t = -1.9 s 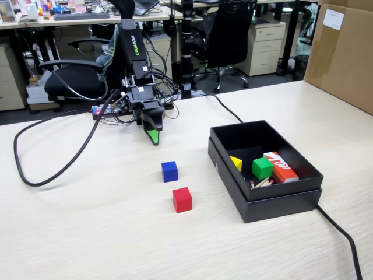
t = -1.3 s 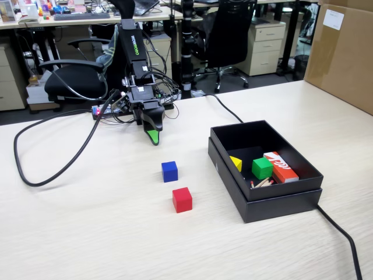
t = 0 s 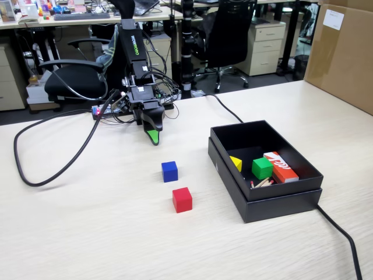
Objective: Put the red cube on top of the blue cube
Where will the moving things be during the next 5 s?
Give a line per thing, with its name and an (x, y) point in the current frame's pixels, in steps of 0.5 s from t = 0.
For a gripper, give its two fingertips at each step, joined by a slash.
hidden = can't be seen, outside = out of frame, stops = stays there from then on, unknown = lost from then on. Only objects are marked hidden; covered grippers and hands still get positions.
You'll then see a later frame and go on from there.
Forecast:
red cube: (182, 200) (182, 200) (182, 200) (182, 200) (182, 200) (182, 200) (182, 200) (182, 200) (181, 198) (179, 195) (176, 162)
black robot gripper: (156, 145)/(160, 131) (156, 145)/(160, 131) (156, 145)/(160, 131) (155, 140)/(159, 133) (157, 129)/(162, 126) (167, 137)/(174, 133) (178, 175)/(188, 179) (178, 193)/(188, 201) (178, 196)/(184, 204) (177, 197)/(182, 205) (174, 166)/(178, 172)

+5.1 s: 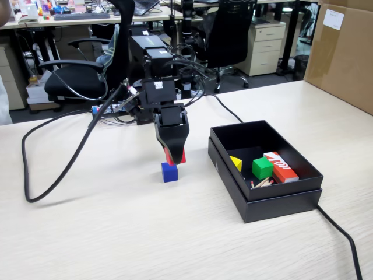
red cube: (175, 154) (171, 144) (172, 148) (170, 152) (169, 155) (168, 158) stops
black robot gripper: (174, 158)/(177, 163) (170, 149)/(173, 153) (170, 152)/(173, 157) (169, 156)/(172, 161) (167, 158)/(170, 163) (167, 160)/(169, 165) (167, 160)/(172, 165) (167, 159)/(171, 163) (164, 142)/(170, 142) (150, 120)/(152, 114) (147, 135)/(146, 124)

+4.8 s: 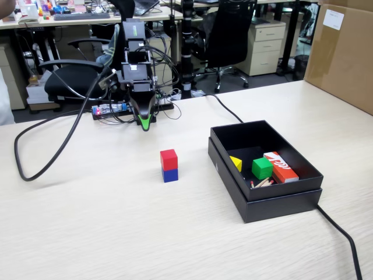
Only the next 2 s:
black robot gripper: (146, 130)/(145, 118) (148, 142)/(149, 134) (150, 145)/(152, 132) (152, 146)/(156, 131) (156, 146)/(160, 131)

